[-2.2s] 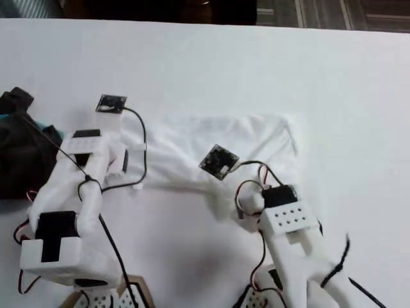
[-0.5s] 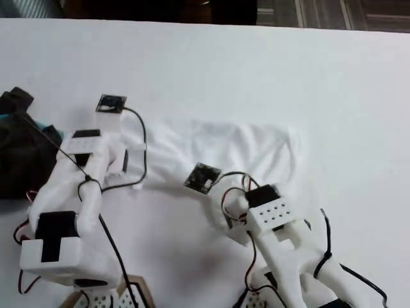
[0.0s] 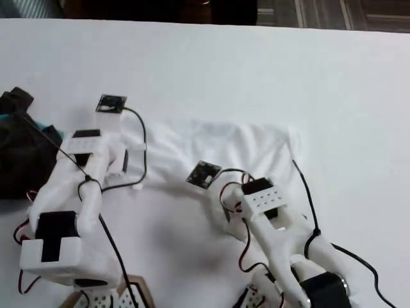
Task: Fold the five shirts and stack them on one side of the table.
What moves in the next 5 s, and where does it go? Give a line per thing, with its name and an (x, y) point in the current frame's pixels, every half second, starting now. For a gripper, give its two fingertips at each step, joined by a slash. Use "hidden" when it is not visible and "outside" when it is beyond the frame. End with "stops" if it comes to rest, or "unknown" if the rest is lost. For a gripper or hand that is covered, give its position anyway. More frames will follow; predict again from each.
white shirt: (210, 162) (210, 162) (208, 161) (206, 156) (205, 152) stops
right gripper: (232, 219)/(238, 213) (233, 213)/(238, 208) (241, 190)/(245, 185) (252, 145)/(256, 140) (265, 114)/(269, 108) (263, 126)/(268, 120) (251, 180)/(256, 175) (240, 147)/(244, 141) (228, 132)/(232, 127) (212, 137)/(218, 131) (235, 149)/(242, 143)

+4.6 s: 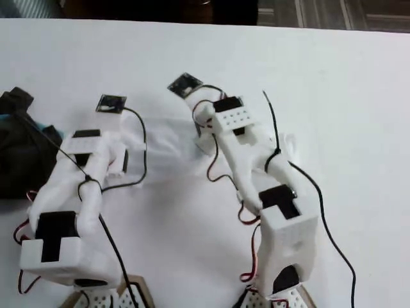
right gripper: (209, 139)/(215, 133) (242, 151)/(248, 145) (269, 162)/(276, 156) (290, 165)/(298, 160) (294, 143)/(302, 138) (280, 139)/(287, 134) (266, 147)/(273, 141) (266, 167)/(273, 161) (245, 159)/(252, 153) (238, 147)/(245, 141) (292, 139)/(300, 137)

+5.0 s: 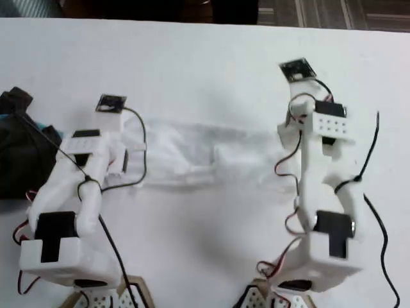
white shirt: (204, 155) (204, 155) (204, 155) (204, 155) (204, 155) (189, 154) (181, 151) (190, 149) (211, 152) (216, 154) (217, 155)
left gripper: (120, 162)/(113, 162) (120, 162)/(113, 162) (120, 158)/(104, 157) (122, 152)/(97, 152) (132, 151)/(116, 151) (114, 147)/(108, 147) (123, 139)/(117, 138) (169, 135)/(164, 132) (228, 146)/(224, 142) (249, 148)/(245, 143) (261, 147)/(247, 134)
right gripper: (292, 139)/(300, 137) (295, 149)/(304, 147) (313, 132)/(322, 130) (334, 176)/(343, 175) (339, 213)/(347, 212) (331, 232)/(339, 230) (326, 238)/(334, 237) (324, 242)/(332, 242) stops

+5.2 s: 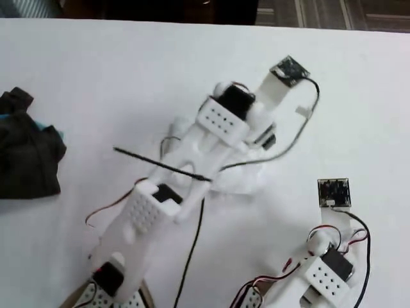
left gripper: (266, 148)/(246, 129) (166, 153)/(147, 145) (65, 158)/(47, 161) (31, 169)/(15, 175) (42, 184)/(28, 188) (51, 196)/(39, 199) (52, 195)/(40, 198) (64, 184)/(51, 186) (122, 143)/(108, 142) (170, 130)/(156, 128) (184, 128)/(177, 128)
right gripper: (323, 244)/(331, 243) (305, 224)/(313, 222) (287, 204)/(295, 200) (265, 183)/(274, 178) (241, 161)/(249, 155) (226, 147)/(234, 141) (247, 165)/(255, 159) (265, 175)/(272, 169) (267, 172)/(275, 167) (264, 190)/(272, 185) (264, 191)/(272, 186)

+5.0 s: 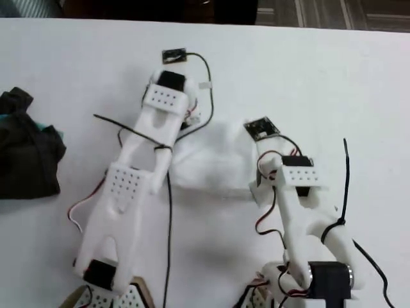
left gripper: (184, 128)/(177, 128) (166, 120)/(160, 121) (178, 117)/(167, 117) (190, 129)/(174, 129) (184, 129)/(176, 128) (168, 112)/(158, 113) (155, 100)/(139, 101) (166, 144)/(154, 144) (178, 159)/(169, 158) (170, 160)/(161, 159) (146, 159)/(138, 158)
right gripper: (264, 191)/(272, 186) (264, 191)/(272, 186) (264, 182)/(278, 175) (258, 186)/(274, 178) (262, 191)/(273, 186) (272, 182)/(281, 178) (274, 137)/(291, 132) (246, 126)/(267, 120) (253, 136)/(274, 131) (254, 131)/(275, 126) (267, 118)/(290, 114)

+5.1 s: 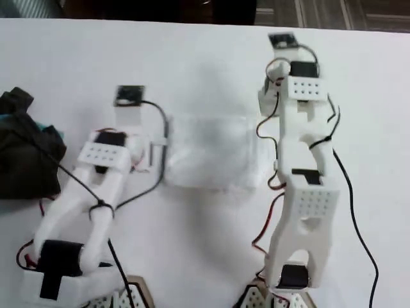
white shirt: (215, 153) (215, 153) (215, 153) (215, 153) (284, 137) (336, 121) (342, 118) stops
left gripper: (140, 160)/(132, 158) (100, 154)/(92, 156) (102, 157)/(94, 159) (102, 157)/(94, 159) (102, 157)/(94, 159) (102, 157)/(94, 159) (106, 157)/(97, 158) (107, 157)/(99, 158) (92, 157)/(83, 159) (52, 159)/(36, 162) (56, 167)/(31, 171)
right gripper: (271, 116)/(295, 112) (259, 142)/(289, 138) (243, 154)/(273, 151) (245, 155)/(253, 153) (320, 132)/(327, 132) (367, 126)/(374, 124) (371, 125)/(378, 123) (369, 116)/(382, 117) (337, 108)/(352, 107) (304, 124)/(319, 120) (296, 173)/(310, 166)

